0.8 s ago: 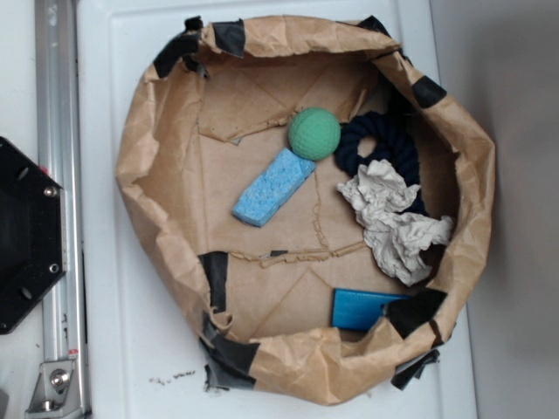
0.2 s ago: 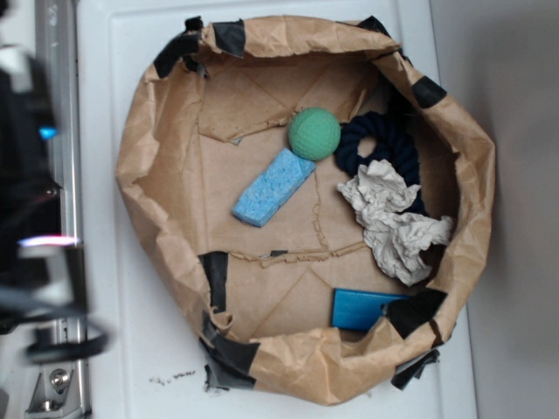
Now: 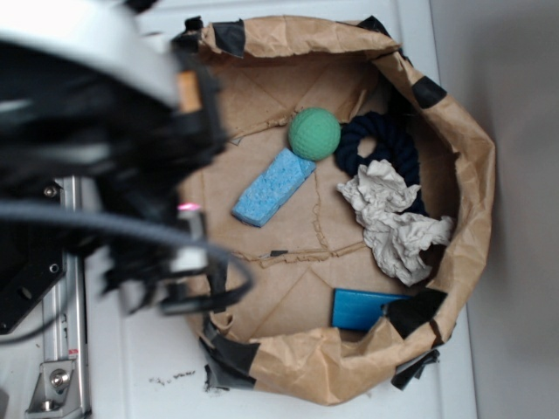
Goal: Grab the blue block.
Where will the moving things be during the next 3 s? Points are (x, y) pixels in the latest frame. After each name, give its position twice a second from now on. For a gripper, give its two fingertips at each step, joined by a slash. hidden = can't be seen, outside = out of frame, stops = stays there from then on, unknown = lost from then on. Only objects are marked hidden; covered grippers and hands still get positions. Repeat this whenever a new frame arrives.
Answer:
blue block: (370, 311) (372, 311) (378, 312) (380, 305) (364, 269) (348, 232) (332, 196)
crumpled white paper: (393, 222) (394, 221) (397, 219) (400, 213) (399, 193) (398, 174) (397, 155)
black robot gripper: (140, 179)/(194, 170) (314, 179)/(375, 178) (333, 243)/(394, 240) (345, 289)/(405, 283) (332, 259)/(388, 251) (319, 229)/(370, 218) (306, 199)/(353, 185)

